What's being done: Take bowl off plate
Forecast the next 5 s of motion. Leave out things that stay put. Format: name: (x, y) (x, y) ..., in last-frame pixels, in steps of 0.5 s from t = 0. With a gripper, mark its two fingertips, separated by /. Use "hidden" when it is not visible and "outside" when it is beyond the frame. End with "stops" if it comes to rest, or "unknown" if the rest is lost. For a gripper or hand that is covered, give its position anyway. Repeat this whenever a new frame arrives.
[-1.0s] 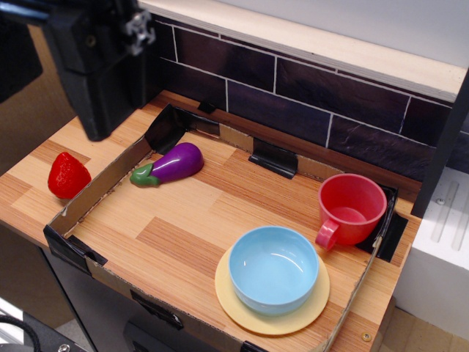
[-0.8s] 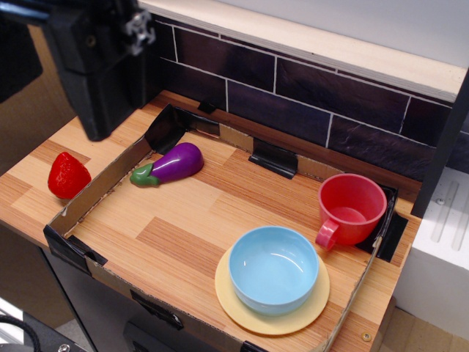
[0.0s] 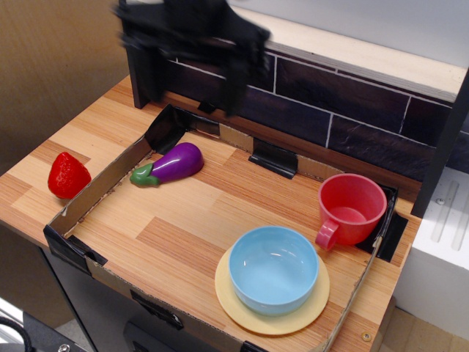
light blue bowl: (273, 271) (273, 271) (273, 271) (273, 271) (273, 271) (273, 271) (273, 271) (274, 269) (273, 264) (265, 215) (257, 166)
black robot gripper: (154, 100)/(230, 114) (223, 132)/(292, 147) (254, 140)/(320, 156) (254, 142)/(319, 159) (254, 151)/(314, 174) (232, 163)/(272, 199) (227, 182)/(259, 224) (238, 214)/(256, 235) (244, 233)/(252, 241) (233, 190)/(241, 197) (221, 147)/(230, 152)

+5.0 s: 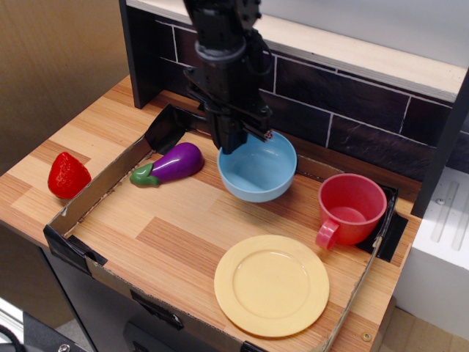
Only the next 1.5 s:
light blue bowl: (257, 166) (276, 184) (281, 191) (281, 191)
black robot gripper: (221, 147)/(230, 152) (236, 162)/(249, 169) (227, 158)/(256, 175) (226, 128)/(273, 153)

